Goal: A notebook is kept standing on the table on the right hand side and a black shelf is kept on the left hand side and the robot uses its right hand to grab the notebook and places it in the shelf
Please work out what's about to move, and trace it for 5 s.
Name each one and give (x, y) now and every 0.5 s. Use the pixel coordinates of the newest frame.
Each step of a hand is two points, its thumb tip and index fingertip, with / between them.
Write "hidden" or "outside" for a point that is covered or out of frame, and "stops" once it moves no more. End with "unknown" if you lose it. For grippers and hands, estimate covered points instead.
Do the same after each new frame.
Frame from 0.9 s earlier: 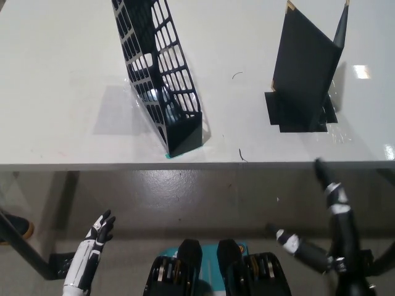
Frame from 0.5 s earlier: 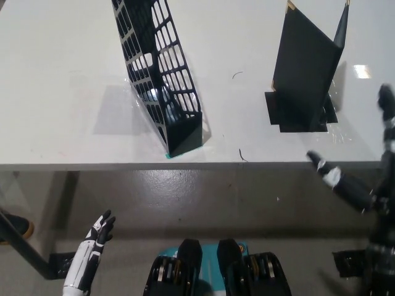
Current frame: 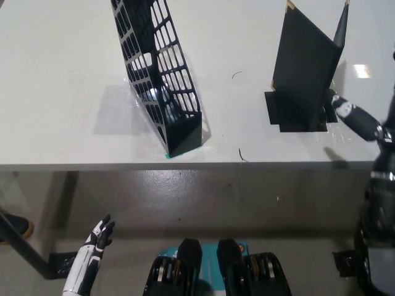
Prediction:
black notebook: (310, 65) (311, 64) (323, 50) (319, 38) (313, 18) hidden hidden hidden (182, 0) (179, 1) (182, 22)
right robot hand: (328, 92)/(394, 53) (304, 77)/(358, 28) (315, 41)/(354, 25) (322, 14)/(357, 19) (321, 3)/(358, 6) outside outside outside outside (172, 0)/(191, 0) (168, 7)/(186, 3)

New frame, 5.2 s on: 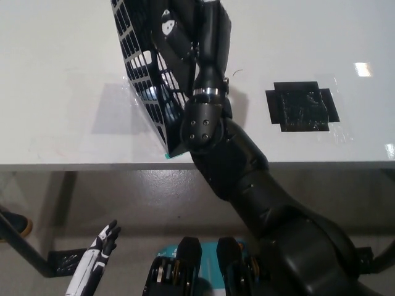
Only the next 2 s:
black notebook: (184, 36) (164, 69) (159, 69) stops
left robot hand: (120, 228)/(115, 220) (126, 224)/(122, 216) (128, 223)/(125, 216) (128, 225)/(125, 218) (131, 217)/(127, 210)
right robot hand: (166, 12)/(182, 5) (144, 25)/(173, 6) (135, 21)/(185, 0) (210, 22)/(289, 0) (284, 169)/(354, 96)

